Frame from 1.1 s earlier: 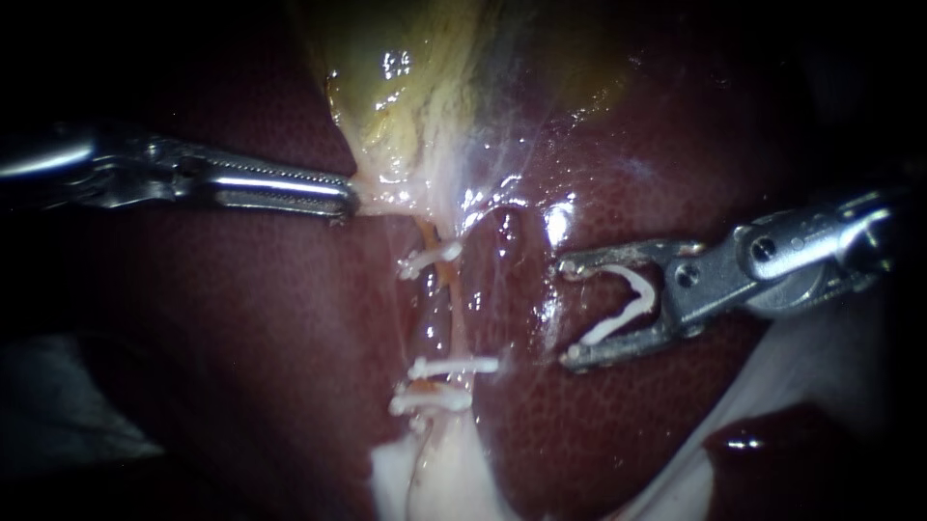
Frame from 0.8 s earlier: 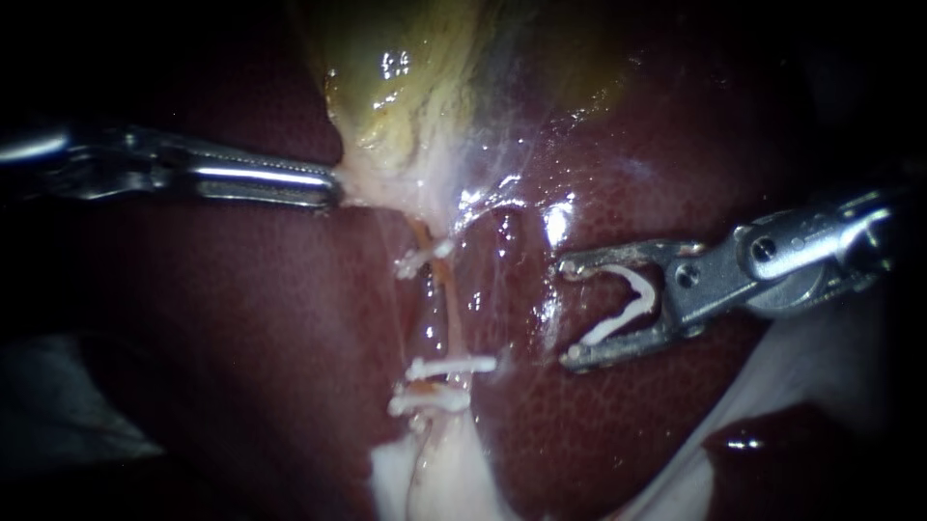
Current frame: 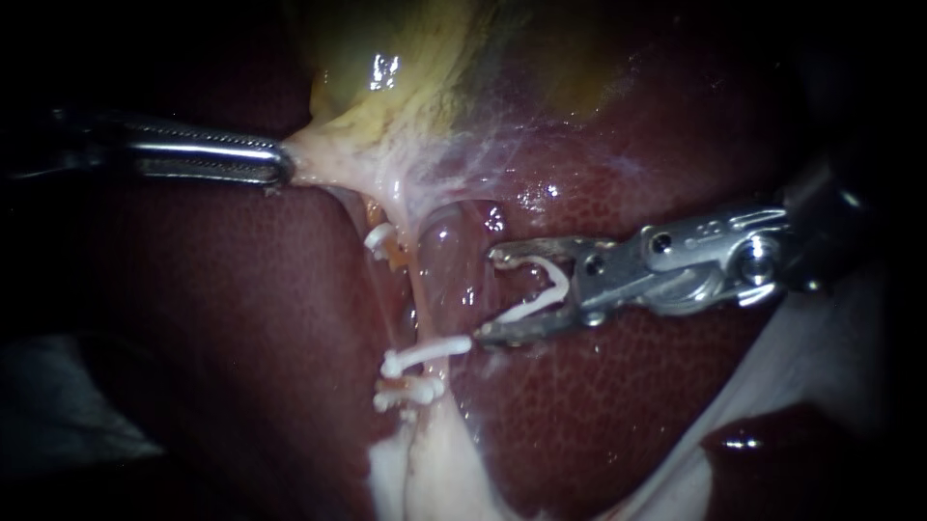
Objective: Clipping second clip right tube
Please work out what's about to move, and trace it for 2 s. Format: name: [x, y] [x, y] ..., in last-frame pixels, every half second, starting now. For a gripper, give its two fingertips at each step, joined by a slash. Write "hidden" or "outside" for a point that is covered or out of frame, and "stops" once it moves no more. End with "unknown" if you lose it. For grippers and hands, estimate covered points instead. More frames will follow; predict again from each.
white surgical clip: [533, 291] [479, 305] [430, 334] [414, 349] [397, 363]
closed white clip: [427, 353] [426, 353] [420, 363] [410, 380] [400, 397]
closed white clip: [381, 240] [381, 240] [380, 242] [376, 250] [372, 258]
right gripper: [491, 255]/[477, 336] [437, 281]/[424, 350] [384, 313]/[377, 373] [366, 338]/[364, 381] [349, 363]/[350, 389]

